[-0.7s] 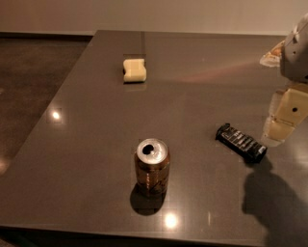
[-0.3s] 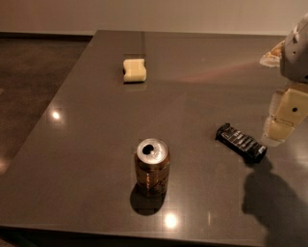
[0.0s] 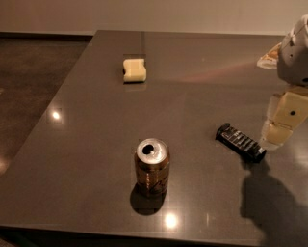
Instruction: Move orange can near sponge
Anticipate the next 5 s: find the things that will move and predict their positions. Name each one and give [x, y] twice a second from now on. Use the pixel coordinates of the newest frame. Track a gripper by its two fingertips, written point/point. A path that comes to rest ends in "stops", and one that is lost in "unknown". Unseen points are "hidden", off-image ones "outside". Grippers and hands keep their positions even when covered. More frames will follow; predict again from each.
orange can: [152, 168] [152, 168] [152, 168] [152, 168] [152, 168] [154, 164] [156, 160] [157, 148] [156, 119] [153, 113] [147, 102]
robot gripper: [267, 146]/[259, 64] [248, 169]/[239, 81] [217, 187]/[211, 95] [181, 198]/[181, 106] [147, 203]/[153, 114] [148, 192]/[151, 120] [148, 181]/[150, 126] [147, 163]/[149, 121] [144, 129]/[147, 92] [140, 123]/[147, 88] [132, 108]/[147, 80]

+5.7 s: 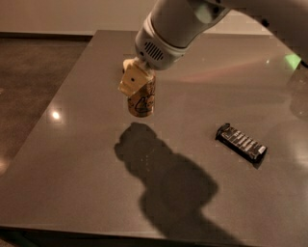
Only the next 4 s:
orange can: [141, 90] [141, 83] [144, 80] [146, 78] [145, 76] [146, 74] [147, 74] [148, 75] [149, 79]
robot gripper: [125, 92]/[145, 71] [125, 83]/[147, 66] [128, 80]/[150, 64] [131, 78]/[152, 63] [131, 75]/[151, 61] [132, 73]/[152, 59] [134, 73]/[153, 59] [134, 74]/[154, 60] [122, 81]/[159, 52]

